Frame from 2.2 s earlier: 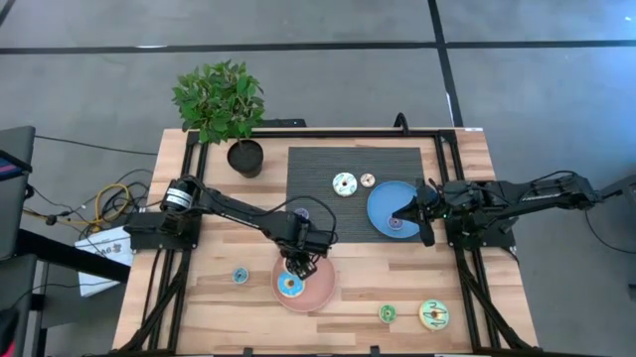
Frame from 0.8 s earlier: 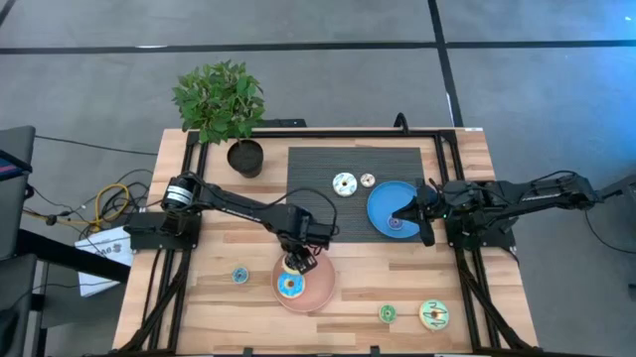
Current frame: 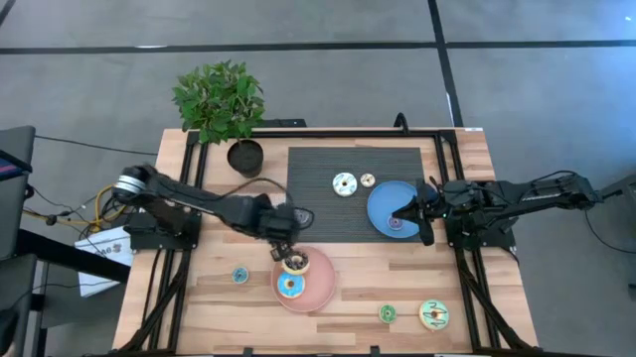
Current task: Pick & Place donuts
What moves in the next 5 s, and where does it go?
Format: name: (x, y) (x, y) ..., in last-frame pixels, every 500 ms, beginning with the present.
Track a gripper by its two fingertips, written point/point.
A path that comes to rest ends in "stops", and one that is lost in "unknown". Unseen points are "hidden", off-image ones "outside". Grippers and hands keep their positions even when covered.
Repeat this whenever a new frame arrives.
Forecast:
small green donut: (388, 313) (388, 313) (388, 313) (388, 313) hidden hidden hidden hidden hidden hidden (361, 179)
robot's left gripper: (282, 229)/(282, 229) (266, 236)/(266, 236) (248, 225)/(248, 225) (243, 220)/(243, 220) stops
robot's right gripper: (392, 215)/(392, 215) (385, 210)/(385, 210) (346, 191)/(346, 191) (364, 241)/(364, 241) (383, 307)/(390, 306) (377, 315)/(398, 312) (380, 316)/(398, 314) (381, 316)/(397, 314) (376, 314)/(392, 312) (357, 287)/(372, 283) (363, 213)/(375, 204)

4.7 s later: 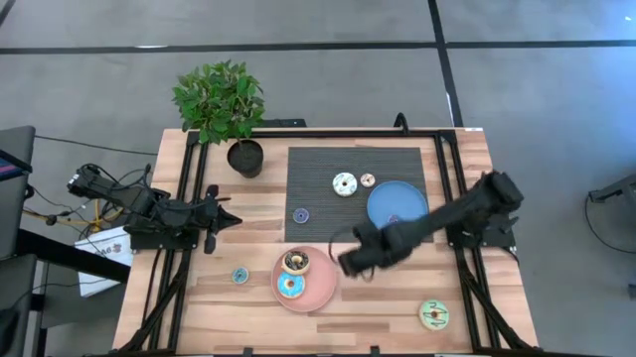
robot's right gripper: (356, 257)/(370, 250) (370, 191)/(382, 182) (384, 198)/(395, 191) (377, 216)/(388, 208) (377, 214)/(388, 206) (378, 214)/(390, 207) (380, 215)/(392, 207) (380, 215)/(392, 207) (379, 216)/(390, 208) (377, 218)/(393, 206) (371, 219)/(388, 207)

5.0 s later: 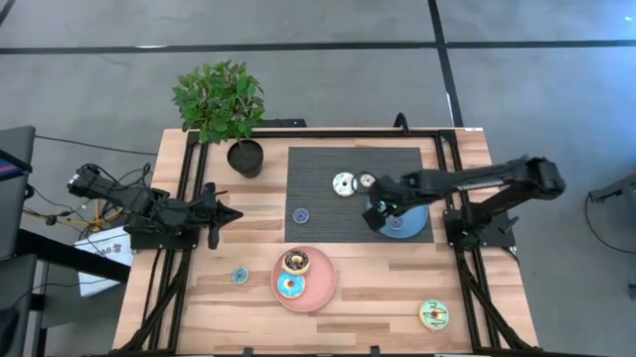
robot's left gripper: (244, 214)/(244, 214) (244, 211)/(244, 211) (247, 213)/(249, 225) (258, 206)/(263, 222) (260, 220)/(266, 236) (237, 246)/(249, 258) (235, 256)/(247, 268) (236, 260)/(249, 271) (235, 267)/(247, 277) stops
robot's right gripper: (371, 219)/(388, 207) (364, 241)/(379, 232) (339, 264)/(351, 256) (368, 278)/(378, 264) (389, 262)/(402, 244) (390, 272)/(403, 254) (408, 262)/(419, 243) (414, 265)/(425, 248) stops

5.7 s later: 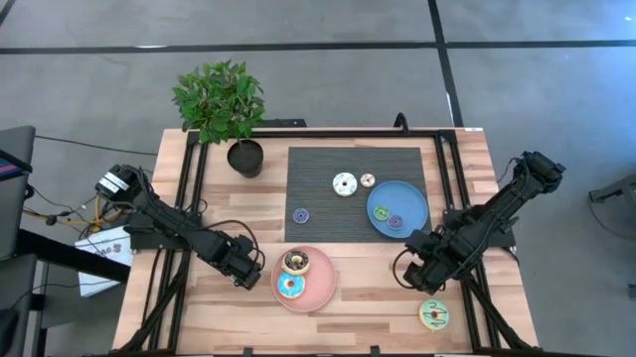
small blue donut with orange underside: (240, 275) hidden hidden (316, 199) (353, 200) (369, 199) (377, 197) (385, 195) (392, 196) (399, 197) (403, 197)
robot's left gripper: (232, 268)/(244, 277) (233, 269)/(243, 277) (244, 249)/(253, 257) (301, 201)/(307, 211) (358, 196)/(360, 207) (382, 192)/(383, 203) (388, 192)/(389, 203) (384, 190)/(386, 201) (379, 187)/(382, 201) (379, 187)/(382, 202) (372, 176)/(376, 188)
robot's right gripper: (411, 266)/(423, 249) (411, 265)/(422, 248) (410, 264)/(421, 247) (412, 266)/(424, 250) (404, 263)/(419, 251) (400, 257)/(416, 246) stops

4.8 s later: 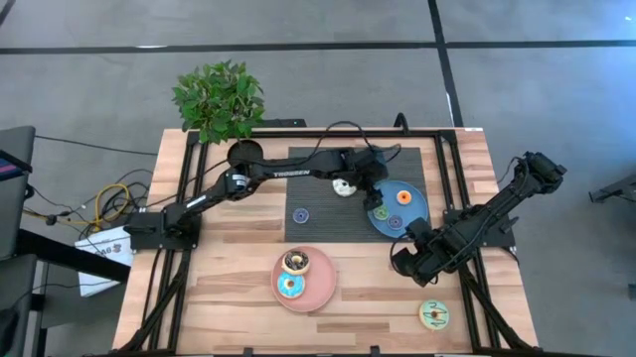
robot's left gripper: (379, 181)/(383, 196) (363, 185)/(363, 185) (363, 216)/(363, 216) (346, 225)/(346, 225) (298, 219)/(298, 220) (280, 208)/(280, 208) stops
robot's right gripper: (404, 254)/(420, 244) (406, 259)/(422, 247) (416, 273)/(430, 258) (415, 270)/(428, 256) (399, 245)/(415, 233) (398, 203)/(410, 199) (399, 202)/(405, 198) (396, 205)/(405, 198) (398, 202)/(401, 199) (400, 201)/(400, 200) (397, 194)/(397, 194)

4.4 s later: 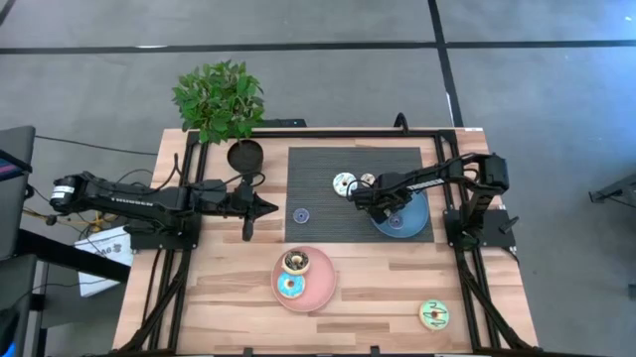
robot's right gripper: (399, 201)/(401, 200) (398, 196)/(398, 196) (398, 200)/(398, 200) (384, 200)/(384, 200) (385, 201)/(385, 201) (384, 205)/(384, 206) (384, 206)/(384, 206) (390, 208)/(390, 208) (398, 210)/(398, 210) (398, 211)/(402, 212) (392, 199)/(397, 199)

